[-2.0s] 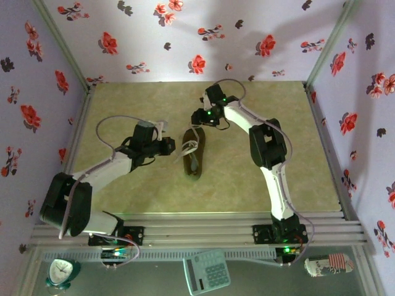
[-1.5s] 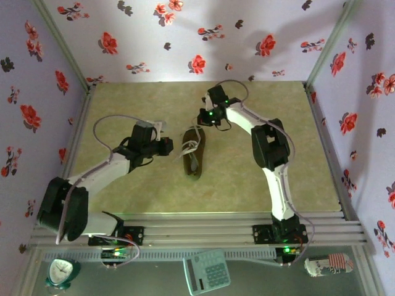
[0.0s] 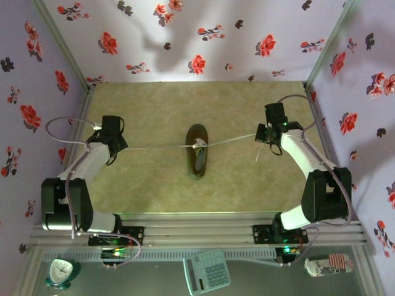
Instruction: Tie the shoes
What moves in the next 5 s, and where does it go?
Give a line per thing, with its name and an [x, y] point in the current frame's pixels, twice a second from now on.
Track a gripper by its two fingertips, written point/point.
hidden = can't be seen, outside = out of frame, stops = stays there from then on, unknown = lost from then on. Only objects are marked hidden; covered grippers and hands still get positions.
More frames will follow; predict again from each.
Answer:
dark brown shoe: [197, 151] [196, 152] [198, 153] [200, 154] [201, 154] [201, 154] [201, 154] [201, 154] [201, 154] [194, 149] [189, 144]
white shoelace: [199, 144] [196, 144] [196, 146] [196, 147] [206, 147] [209, 147] [209, 147] [209, 147] [209, 147] [209, 145] [209, 142]
robot's left gripper: [112, 145]/[112, 145] [79, 148]/[79, 147] [68, 158]/[68, 157] [71, 164]/[72, 163] [65, 159]/[82, 143] [157, 132]/[172, 134] [182, 147]/[193, 151] [189, 153]/[196, 158] [189, 154]/[196, 160] [189, 151]/[189, 152] [188, 140]/[189, 140]
robot's right gripper: [265, 136]/[265, 136] [264, 136]/[264, 136] [266, 139]/[267, 139] [266, 141]/[266, 141] [253, 138]/[253, 138] [253, 137]/[253, 137] [252, 138]/[253, 138] stops

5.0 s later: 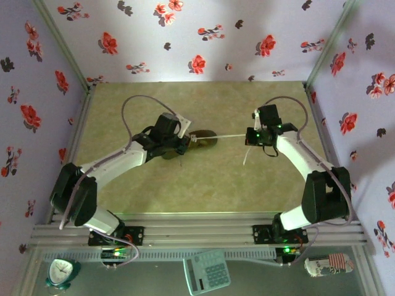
dark brown shoe: [189, 144] [194, 148] [197, 152] [199, 153] [201, 154] [203, 153] [207, 147] [209, 144] stops
white shoelace: [209, 142] [210, 140] [210, 139] [210, 142] [210, 146] [210, 145] [212, 142] [215, 141] [217, 146] stops
robot's left gripper: [188, 140]/[189, 140] [187, 136]/[188, 137] [184, 133]/[185, 133] [181, 128]/[182, 129] [189, 134]/[190, 134] [191, 128]/[191, 128] [195, 120]/[195, 120] [199, 121]/[199, 121] [196, 134]/[196, 135] [192, 139]/[192, 139] [189, 135]/[190, 135]
robot's right gripper: [249, 139]/[250, 139] [253, 129]/[254, 129] [251, 108]/[251, 108] [246, 102]/[246, 102] [255, 117]/[256, 117] [265, 125]/[266, 125] [267, 129]/[267, 129] [268, 140]/[268, 140] [270, 154]/[271, 154] [262, 151]/[273, 152] [246, 148]/[258, 146]

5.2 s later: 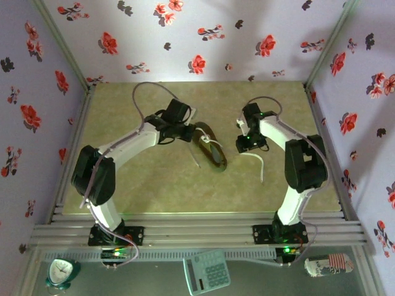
white shoelace: [218, 149] [218, 149] [218, 149] [216, 146] [215, 144] [213, 142] [212, 140] stops
robot's left gripper: [190, 131]/[191, 132] [190, 132]/[190, 132] [190, 132]/[190, 132] [190, 133]/[190, 134] [190, 131]/[190, 131] [178, 122]/[193, 126] [200, 128]/[211, 134] [208, 125]/[218, 131] [213, 123]/[219, 127] [216, 124]/[216, 125] [212, 125]/[212, 125]
robot's right gripper: [242, 150]/[252, 147] [232, 152]/[239, 147] [229, 154]/[236, 149] [236, 149]/[237, 149] [234, 134]/[234, 134] [229, 132]/[229, 132] [225, 124]/[226, 124] [222, 120]/[223, 120] [223, 120]/[223, 120] [225, 122]/[225, 122] [228, 131]/[236, 130]

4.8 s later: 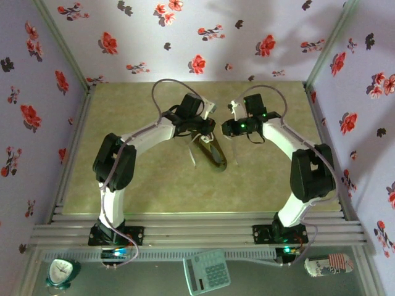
white shoelace: [209, 139] [209, 140] [209, 144] [209, 146] stops
robot's left gripper: [214, 125]/[214, 125] [210, 128]/[211, 128] [216, 143]/[216, 143] [220, 150]/[220, 150] [222, 153]/[222, 153] [222, 154]/[222, 154] [223, 152]/[223, 152] [222, 151]/[222, 151] [221, 152]/[221, 152] stops
robot's right gripper: [223, 130]/[227, 129] [238, 134]/[246, 133] [232, 114]/[240, 114] [200, 106]/[207, 105] [180, 123]/[187, 121] [179, 138]/[186, 133] [180, 140]/[186, 134] [180, 145]/[187, 139] [180, 145]/[187, 139] stops

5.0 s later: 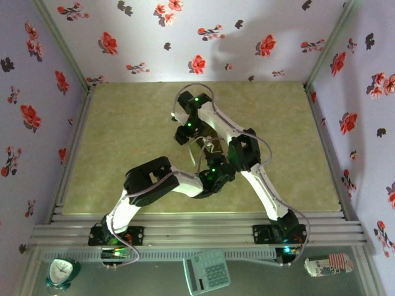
dark brown shoe: [212, 148] [212, 148] [212, 148] [212, 148] [214, 147] [214, 147] [214, 147] [214, 147] [213, 148] [212, 152] [211, 156]
robot's left gripper: [219, 154]/[219, 154] [219, 154]/[219, 154] [219, 154]/[219, 154] [219, 154]/[219, 154] [219, 154]/[219, 154] [219, 154]/[219, 154] [219, 154]/[219, 154] [219, 154]/[219, 154] [219, 154]/[219, 154] [217, 160]/[217, 161] [217, 164]/[217, 164]
robot's right gripper: [182, 144]/[190, 139] [182, 145]/[191, 139] [182, 146]/[190, 140] [183, 147]/[192, 139] [185, 142]/[195, 135] [188, 143]/[195, 136] [189, 143]/[192, 140] [189, 141]/[189, 141] [188, 131]/[188, 131] [207, 117]/[207, 117] [220, 117]/[220, 117]

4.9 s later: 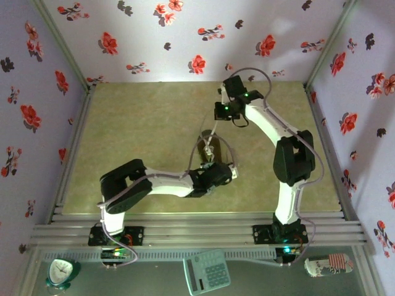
white shoelace: [212, 144] [217, 142] [223, 141] [226, 140] [226, 141] [226, 142] [224, 144] [217, 148] [210, 152] [208, 154] [208, 155]
robot's left gripper: [217, 165]/[217, 165] [212, 153]/[212, 153] [208, 147]/[208, 147] [206, 144]/[206, 144] [208, 137]/[208, 137] [208, 134]/[208, 134] [208, 134]/[208, 134] [206, 133]/[206, 134] [204, 133]/[205, 133] [206, 134]/[206, 134] [208, 140]/[209, 140]
robot's right gripper: [217, 116]/[217, 116] [226, 119]/[226, 119] [244, 118]/[244, 118] [254, 128]/[255, 128] [257, 122]/[257, 122] [258, 132]/[258, 132] [253, 138]/[254, 138] [209, 146]/[209, 146] [198, 157]/[203, 159] [223, 144]/[243, 142] [221, 142]/[235, 134]

